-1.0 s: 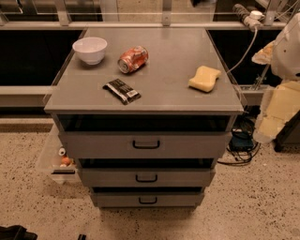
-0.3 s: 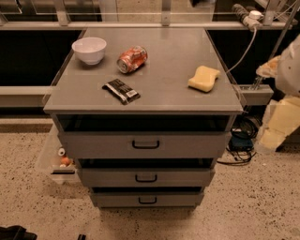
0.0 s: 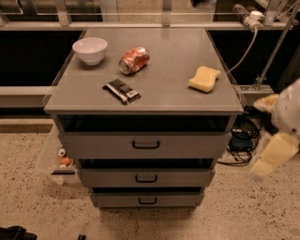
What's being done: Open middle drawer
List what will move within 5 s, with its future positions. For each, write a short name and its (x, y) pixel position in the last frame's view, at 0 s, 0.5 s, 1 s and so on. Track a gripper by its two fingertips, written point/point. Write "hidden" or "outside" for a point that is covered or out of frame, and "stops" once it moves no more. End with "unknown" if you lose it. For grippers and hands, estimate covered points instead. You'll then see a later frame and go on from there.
robot gripper: (255, 105)/(254, 177) (243, 145)/(234, 207) (242, 157)/(229, 213) (215, 161)/(200, 209) (193, 165)/(179, 207) (191, 169)/(177, 209) (188, 179)/(172, 213) (183, 176)/(168, 207) (180, 169)/(165, 198) (182, 165)/(166, 195) (184, 162)/(166, 191)

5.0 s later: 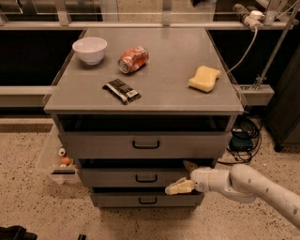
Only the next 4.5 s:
grey drawer with black handle: (146, 174) (146, 174) (146, 174) (146, 175) (146, 177) (146, 179) (146, 181) (146, 185) (146, 187) (145, 189)
robot gripper: (184, 162)/(166, 191) (182, 161)/(164, 189) (180, 159)/(162, 187) (180, 161)/(162, 191) (183, 166)/(165, 196) (188, 171)/(169, 201) (189, 176)/(171, 203) (194, 182)/(174, 207) (197, 187)/(177, 213) (200, 192)/(179, 217)

